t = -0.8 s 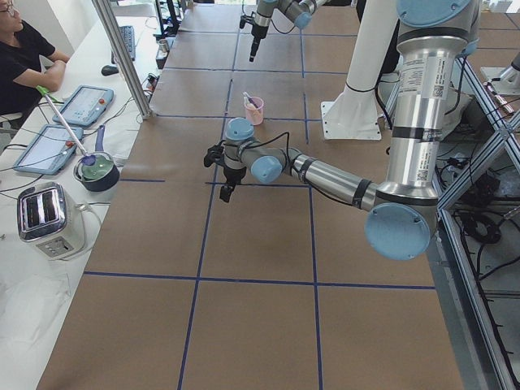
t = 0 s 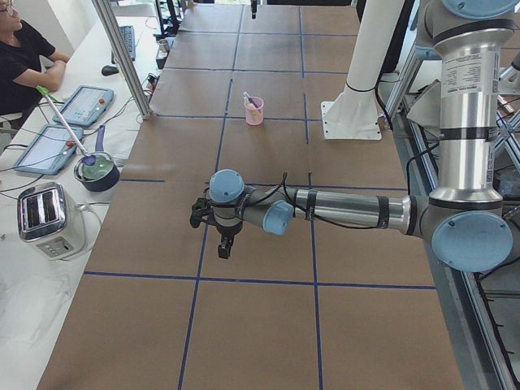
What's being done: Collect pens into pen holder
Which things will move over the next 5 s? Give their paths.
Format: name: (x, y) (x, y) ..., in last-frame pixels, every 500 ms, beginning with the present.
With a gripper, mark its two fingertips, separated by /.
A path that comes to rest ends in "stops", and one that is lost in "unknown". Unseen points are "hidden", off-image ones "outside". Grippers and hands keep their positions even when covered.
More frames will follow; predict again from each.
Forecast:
robot's left gripper: (227, 254)/(234, 229) (229, 276)/(237, 248) (231, 278)/(238, 249) (229, 274)/(235, 245) (230, 271)/(235, 242) (234, 273)/(239, 244) (239, 274)/(243, 245) (241, 278)/(244, 249) stops
robot's right gripper: (254, 19)/(253, 12) (260, 11)/(258, 4) (261, 11)/(260, 4) (263, 11)/(261, 4) (264, 8)/(263, 1) stops

